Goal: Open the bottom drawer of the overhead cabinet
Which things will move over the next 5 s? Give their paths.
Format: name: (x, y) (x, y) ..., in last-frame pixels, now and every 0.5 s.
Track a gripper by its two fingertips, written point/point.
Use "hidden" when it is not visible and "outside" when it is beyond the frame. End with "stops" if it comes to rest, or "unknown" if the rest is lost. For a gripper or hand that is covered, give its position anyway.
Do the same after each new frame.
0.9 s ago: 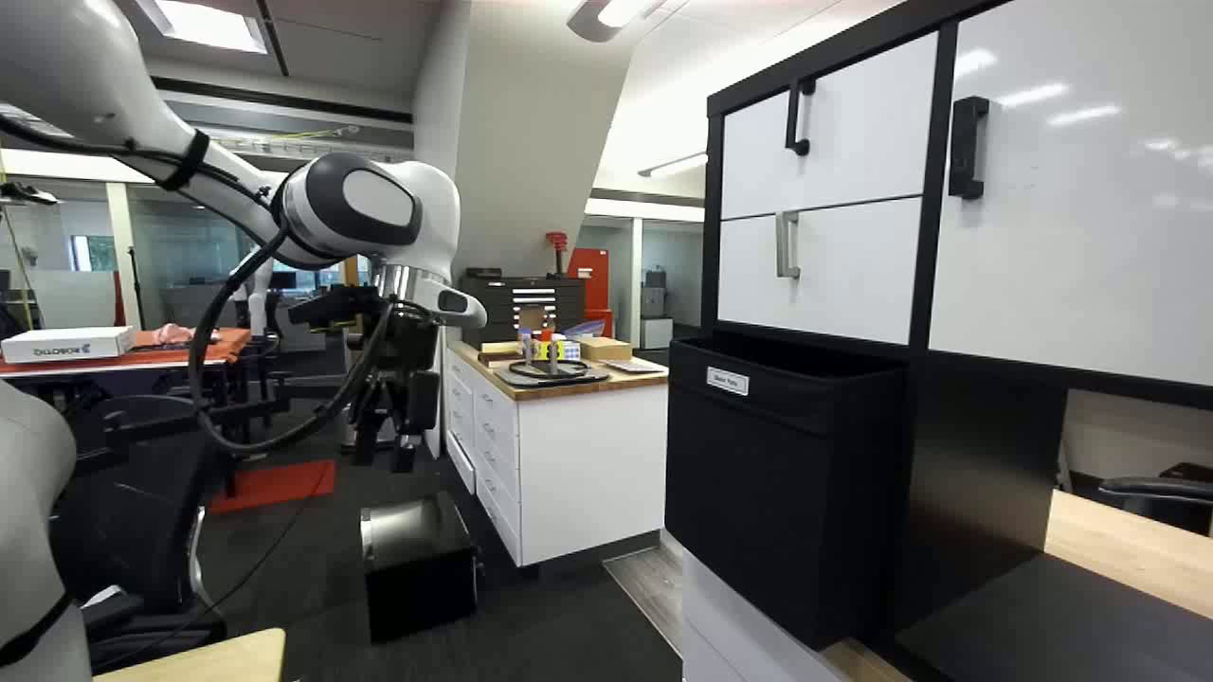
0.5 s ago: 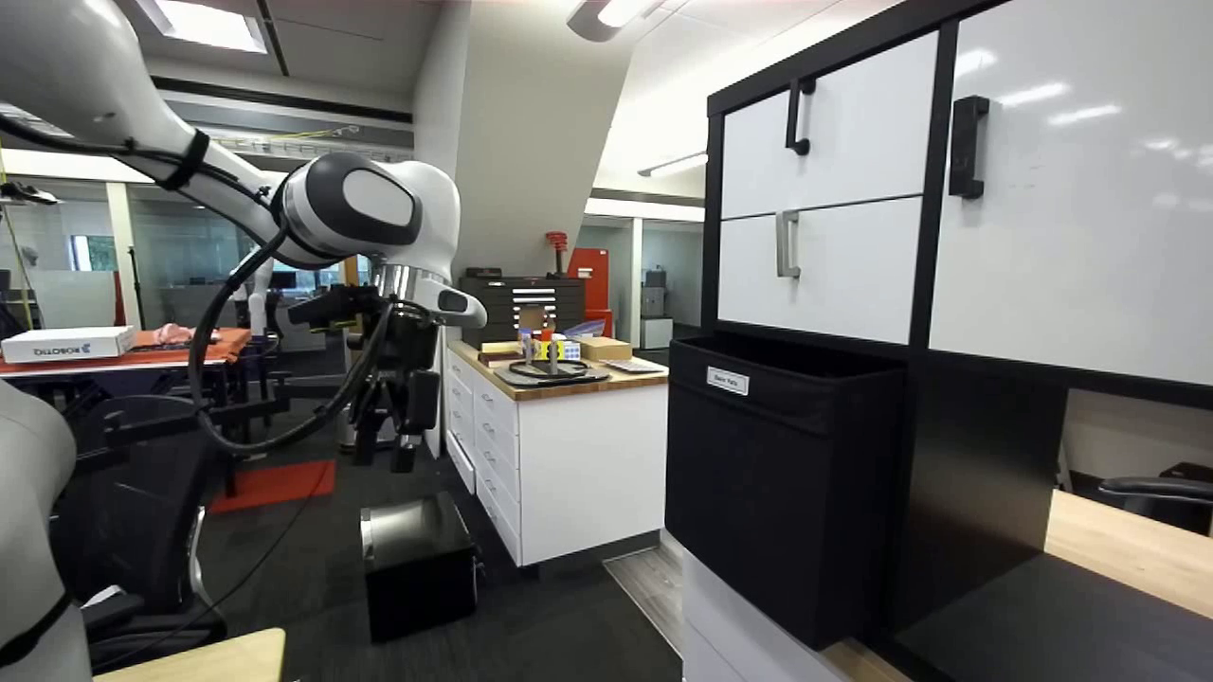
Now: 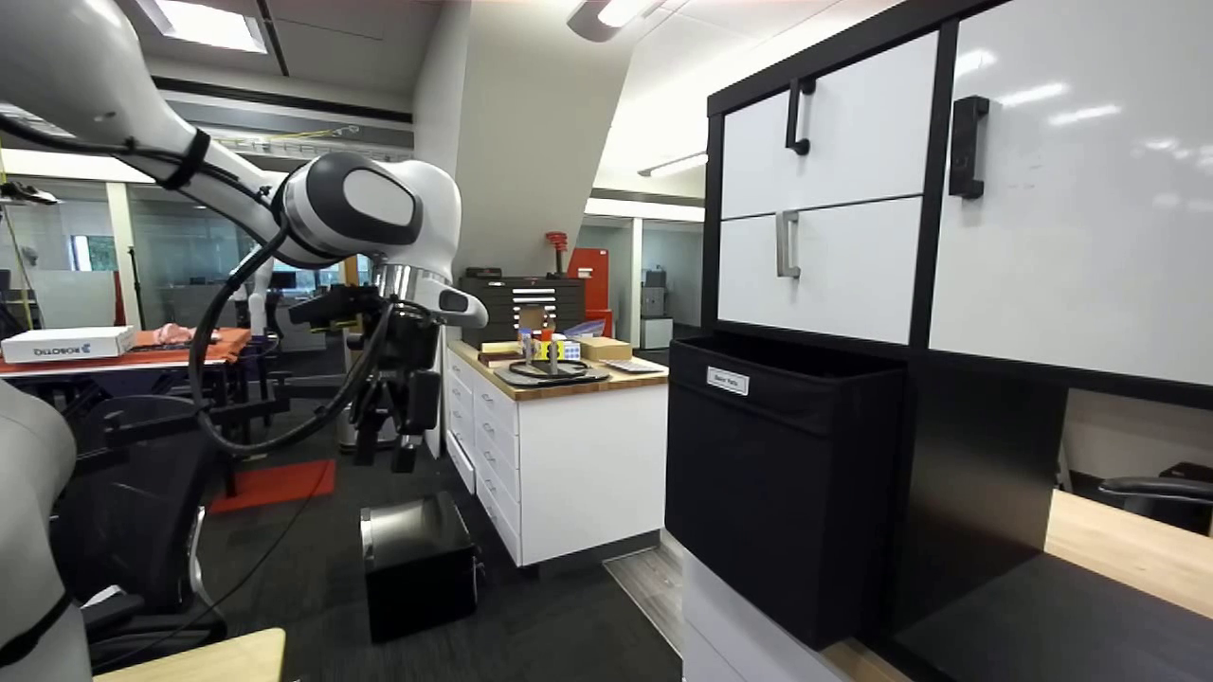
gripper: (404, 471)/(367, 464) (432, 461)/(396, 454) (485, 433)/(450, 424) (533, 384)/(499, 378) (565, 339)/(530, 336) (565, 341)/(530, 338) (604, 326)/(567, 327) (661, 299)/(619, 305) (719, 281)/(673, 289) (763, 266)/(714, 275) (791, 254)/(741, 263)

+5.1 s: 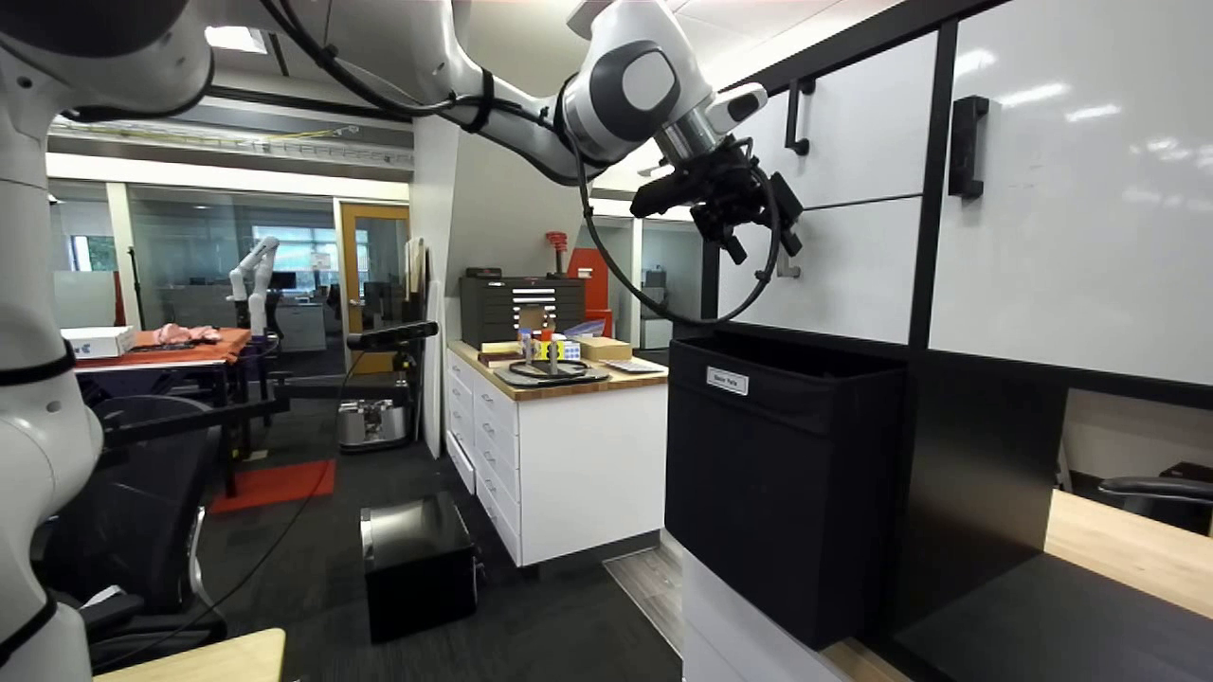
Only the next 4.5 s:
white drawer with silver handle: (819, 271) (819, 271) (819, 271) (818, 271) (817, 271) (806, 269) (788, 271) (772, 271) (759, 271) (751, 271)
gripper: (795, 252)/(745, 261) (799, 260)/(762, 266) (790, 271)/(778, 273) (789, 272)/(781, 273) (786, 271)/(778, 272) (767, 270)/(759, 271) (736, 269)/(728, 270) (706, 269)/(698, 270) (678, 270)/(671, 271) (654, 309)/(641, 310)

